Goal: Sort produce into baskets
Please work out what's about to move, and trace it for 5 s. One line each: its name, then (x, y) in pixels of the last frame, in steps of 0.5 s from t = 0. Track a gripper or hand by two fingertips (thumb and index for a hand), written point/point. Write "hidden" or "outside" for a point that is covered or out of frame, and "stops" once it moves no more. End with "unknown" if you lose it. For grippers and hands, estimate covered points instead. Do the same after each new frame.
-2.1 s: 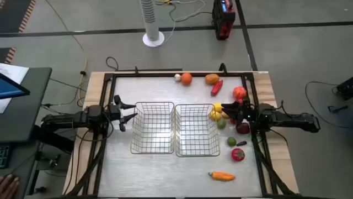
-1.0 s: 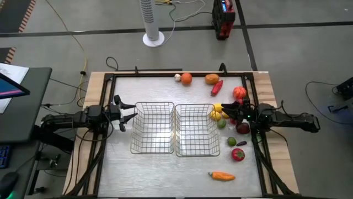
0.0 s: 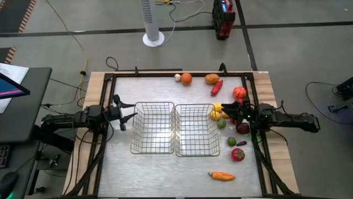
robot's left gripper: (136, 106)/(138, 113) (136, 106)/(138, 112) (120, 87)/(119, 89) (120, 85)/(118, 85) (120, 84)/(119, 83) (145, 81)/(147, 81) (165, 74)/(168, 74) (174, 72)/(178, 74) (172, 75)/(174, 80) stops
robot's right gripper: (221, 109)/(221, 105) (221, 109)/(221, 105) (227, 103)/(223, 101) (228, 106)/(223, 104) (225, 100)/(223, 98) (225, 90)/(228, 90) (219, 94)/(223, 93) (219, 95)/(223, 93) (219, 94)/(224, 92) stops

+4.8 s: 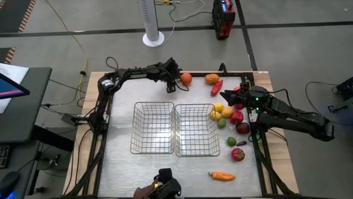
white garlic bulb: (178, 77) (178, 77) hidden hidden hidden hidden hidden (167, 98) hidden (158, 124) (158, 124)
hand on the left: (154, 188)/(157, 179) (154, 186)/(158, 178) (154, 186)/(157, 180) (155, 189)/(157, 184) (154, 193)/(156, 189) (152, 197)/(155, 193) outside outside outside outside outside
robot's left gripper: (174, 77)/(175, 82) (174, 75)/(175, 81) (175, 77)/(175, 80) (175, 81)/(175, 81) (173, 82)/(173, 82) (173, 82)/(173, 82) (173, 81)/(173, 81) (166, 94)/(166, 94) (157, 103)/(158, 107) (174, 96)/(175, 101) (183, 82)/(185, 86)

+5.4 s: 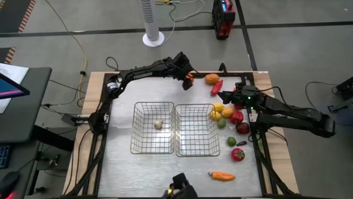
orange: (188, 79) (188, 79) (188, 79) (188, 82) (188, 85) (184, 85) stops
robot's left gripper: (188, 74)/(192, 81) (188, 67)/(193, 77) (188, 71)/(192, 81) (185, 74)/(190, 83) (184, 77)/(188, 85) (181, 84)/(184, 90) (159, 88)/(162, 93) (152, 110)/(152, 112) (150, 116)/(150, 117) (149, 122)/(149, 123) (151, 126)/(151, 126)
robot's right gripper: (217, 92)/(223, 92) (215, 91)/(221, 91) (215, 91)/(221, 91) (214, 90)/(220, 90) (211, 89)/(216, 88) (204, 91)/(209, 87) (197, 87)/(203, 82) (187, 76)/(193, 72) (186, 82)/(192, 78) (185, 82)/(192, 78) (182, 82)/(189, 77)

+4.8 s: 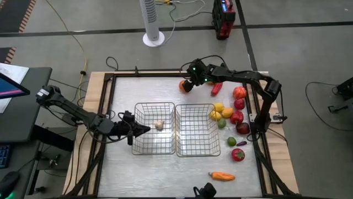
orange: (185, 86) (184, 86) (184, 86) (183, 86) (183, 87) (184, 89) (188, 98) (195, 114) (202, 142) (204, 145) (204, 145)
robot's left gripper: (151, 129)/(151, 129) (147, 116)/(148, 116) (143, 107)/(146, 110) (141, 104)/(146, 108) (142, 105)/(146, 109) (141, 100)/(146, 104) (139, 90)/(145, 96) (143, 87)/(148, 93) (145, 87)/(151, 92) (147, 85)/(152, 89) (147, 85)/(152, 88)
robot's right gripper: (183, 85)/(189, 80) (180, 83)/(186, 78) (180, 86)/(186, 77) (181, 90)/(187, 82) (181, 92)/(186, 85) (181, 93)/(186, 86) (184, 99)/(189, 91) (190, 115)/(198, 106) (207, 129)/(216, 117) (223, 161)/(227, 147) (219, 182)/(221, 167)

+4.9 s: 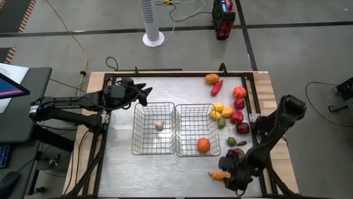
white garlic bulb: (159, 125) (159, 125) (159, 125) (159, 125) (159, 125) (158, 121) (157, 116) stops
long orange pepper: (222, 176) (222, 176) (221, 176) (211, 164) (187, 139) (166, 133) (151, 142) stops
robot's left gripper: (146, 84)/(152, 88) (148, 86)/(153, 90) (146, 81)/(151, 85) (147, 81)/(152, 85) (149, 83)/(152, 89) (145, 83)/(148, 89) (144, 86)/(147, 92) (144, 85)/(147, 91) (143, 83)/(147, 89) (143, 82)/(147, 88) (141, 80)/(145, 85)
robot's right gripper: (220, 180)/(222, 165) (219, 181)/(220, 170) (223, 180)/(224, 174) (213, 174)/(213, 168) (184, 137)/(186, 132) (160, 125)/(163, 119) (183, 113)/(189, 104) (215, 108)/(223, 100) (223, 104)/(231, 98) (217, 107)/(222, 98) (216, 110)/(219, 101)

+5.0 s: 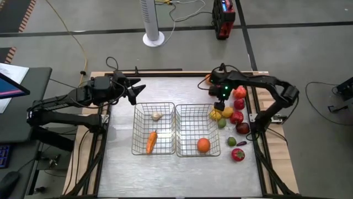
white garlic bulb: (157, 116) (149, 116) (149, 116) (149, 116) (149, 116) (149, 116) (149, 116) hidden hidden hidden hidden
yellow lemon: (218, 107) (221, 106) (223, 103) (214, 98) (209, 109) (205, 112) (201, 118) (191, 148) (189, 151) stops
robot's left gripper: (141, 80)/(145, 85) (140, 80)/(145, 85) (142, 88)/(147, 92) (150, 100)/(155, 105) (161, 103)/(164, 108) (165, 109)/(167, 115) (164, 109)/(166, 115) (164, 128)/(164, 134) (158, 134)/(160, 140) (157, 130)/(159, 136) (156, 118)/(157, 124)
robot's right gripper: (216, 110)/(219, 101) (217, 110)/(219, 104) (218, 106)/(221, 99) (208, 102)/(212, 95) (204, 115)/(207, 107) (200, 116)/(203, 109) (196, 124)/(200, 116) (196, 123)/(201, 114) (207, 114)/(212, 104) (221, 112)/(228, 105) (218, 120)/(223, 111)

